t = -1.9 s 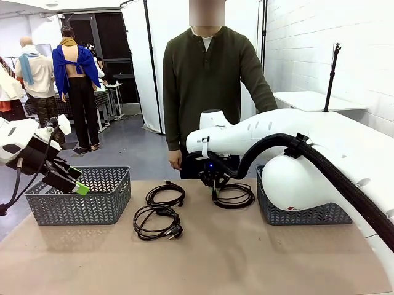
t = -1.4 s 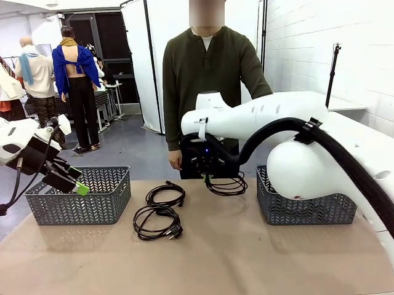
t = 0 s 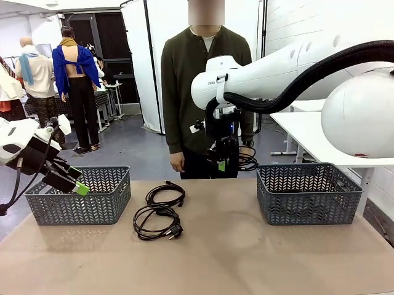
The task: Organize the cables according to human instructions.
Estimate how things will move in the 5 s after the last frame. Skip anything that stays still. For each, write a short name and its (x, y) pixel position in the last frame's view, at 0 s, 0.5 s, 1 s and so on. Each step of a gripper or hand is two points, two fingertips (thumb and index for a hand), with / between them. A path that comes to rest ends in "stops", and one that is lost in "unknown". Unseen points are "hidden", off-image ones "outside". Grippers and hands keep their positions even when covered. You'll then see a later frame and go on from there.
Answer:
coiled black cable: (236, 159) (254, 155) (271, 152) (285, 152) (294, 157) (294, 164) (294, 186) (294, 197) stops
robot's right gripper: (225, 169)/(222, 170) (231, 161)/(229, 162) (256, 159)/(255, 160) (287, 163)/(287, 164) (294, 170)/(295, 172) (296, 177)/(296, 179) (297, 180)/(298, 184) (298, 172)/(301, 183) (299, 167)/(301, 179) (299, 166)/(300, 178) (288, 154)/(281, 165)

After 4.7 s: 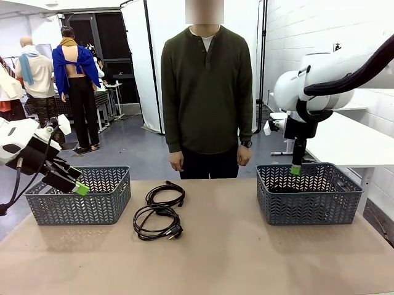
hand on the left: (182, 167)/(182, 171) (182, 167)/(182, 171) (182, 168)/(181, 171) (179, 170)/(178, 172) (148, 167)/(145, 172) (127, 159)/(114, 166) stops
hand on the right: (237, 162)/(239, 165) (237, 162)/(239, 165) (236, 162)/(238, 165) (236, 163)/(238, 166) (238, 164)/(240, 167) (247, 163)/(249, 166) (257, 162)/(259, 165) (256, 162)/(258, 165) (247, 163)/(248, 167) (242, 163)/(244, 166) (238, 163)/(239, 166)
robot's left gripper: (86, 191)/(80, 176) (86, 191)/(80, 176) (86, 191)/(80, 176) (86, 191)/(80, 176) (86, 191)/(80, 176) (86, 191)/(80, 176) (86, 191)/(80, 176) (86, 191)/(80, 176) (86, 191)/(81, 176) (108, 190)/(104, 175) (134, 185)/(123, 174)
robot's right gripper: (298, 162)/(295, 174) (279, 150)/(271, 164) (261, 156)/(251, 171) (254, 168)/(246, 184) (256, 176)/(250, 191) stops

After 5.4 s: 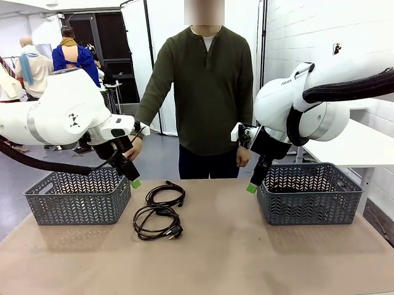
robot's left gripper: (137, 186)/(124, 175) (138, 186)/(124, 175) (150, 185)/(128, 179) (166, 191)/(140, 193) (169, 192)/(144, 195) (169, 192)/(143, 195) (172, 193)/(145, 200) (178, 199)/(153, 208) (180, 205)/(156, 215) (181, 208)/(158, 219) (182, 214)/(158, 224)

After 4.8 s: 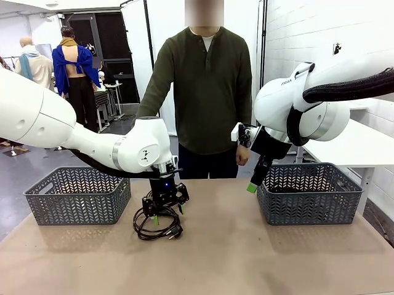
black power cord with plug: (158, 222) (158, 222) (158, 222) (157, 222) (153, 224) (150, 227) (151, 221) (151, 211) (143, 195) (118, 172) (92, 170)
hand on the left: (128, 160)/(114, 166) (128, 160)/(114, 166) (128, 160)/(114, 166) (128, 160)/(114, 166) (128, 160)/(114, 166) (128, 160)/(114, 166) (128, 160)/(114, 165) (136, 162)/(123, 164) (169, 163)/(165, 168) (179, 163)/(177, 166) (179, 162)/(178, 166)
robot's left gripper: (182, 213)/(158, 223) (181, 215)/(158, 224) (180, 217)/(157, 225) (180, 219)/(157, 227) (177, 222)/(161, 227) (171, 224)/(166, 226) (170, 221)/(165, 223) (174, 206)/(169, 207) (171, 192)/(165, 192) (150, 169)/(143, 168) (116, 168)/(109, 167)

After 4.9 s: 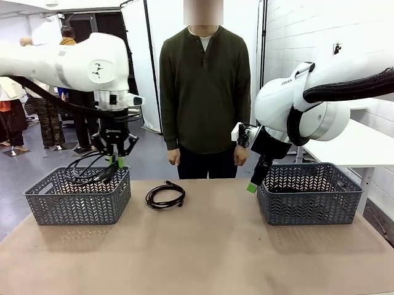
black power cord with plug: (92, 170) (92, 173) (92, 172) (91, 172) (82, 165) (77, 165) (77, 168) (81, 179) (85, 197) (86, 200) (86, 200)
robot's left gripper: (121, 167)/(114, 166) (110, 167)/(105, 167) (112, 168)/(108, 168) (109, 167)/(104, 167) (98, 157)/(93, 157) (90, 162)/(85, 161) (92, 164)/(88, 163) (94, 165)/(90, 165) (99, 164)/(84, 164) (106, 159)/(81, 160) (108, 159)/(83, 160)

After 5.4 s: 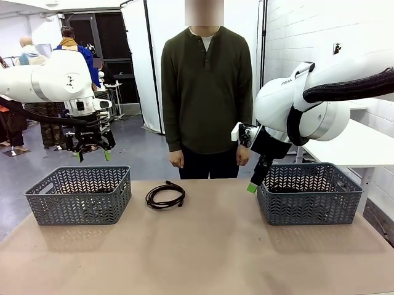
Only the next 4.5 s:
hand on the left: (183, 165)/(182, 168) (184, 164)/(183, 167) (183, 165)/(182, 168) (183, 165)/(182, 168) (186, 164)/(184, 167) (190, 163)/(188, 166) (195, 162)/(192, 165) (190, 162)/(187, 165) (185, 163)/(183, 166) (182, 163)/(180, 166)
hand on the right: (236, 162)/(238, 165) (238, 163)/(240, 166) (238, 163)/(239, 166) (246, 163)/(249, 166) (270, 159)/(277, 163) (277, 159)/(286, 163) (284, 160)/(294, 163) (282, 158)/(293, 163) (280, 156)/(292, 163) (279, 155)/(292, 163)
robot's left gripper: (108, 160)/(83, 161) (105, 168)/(80, 168) (107, 182)/(87, 177) (113, 195)/(95, 190) stops
robot's right gripper: (257, 176)/(250, 191) (257, 176)/(250, 191) (256, 176)/(250, 191) (256, 176)/(250, 191) (256, 176)/(250, 191) (256, 176)/(250, 191) (256, 176)/(250, 191) (256, 176)/(250, 191) (255, 174)/(246, 188) (235, 164)/(220, 173)

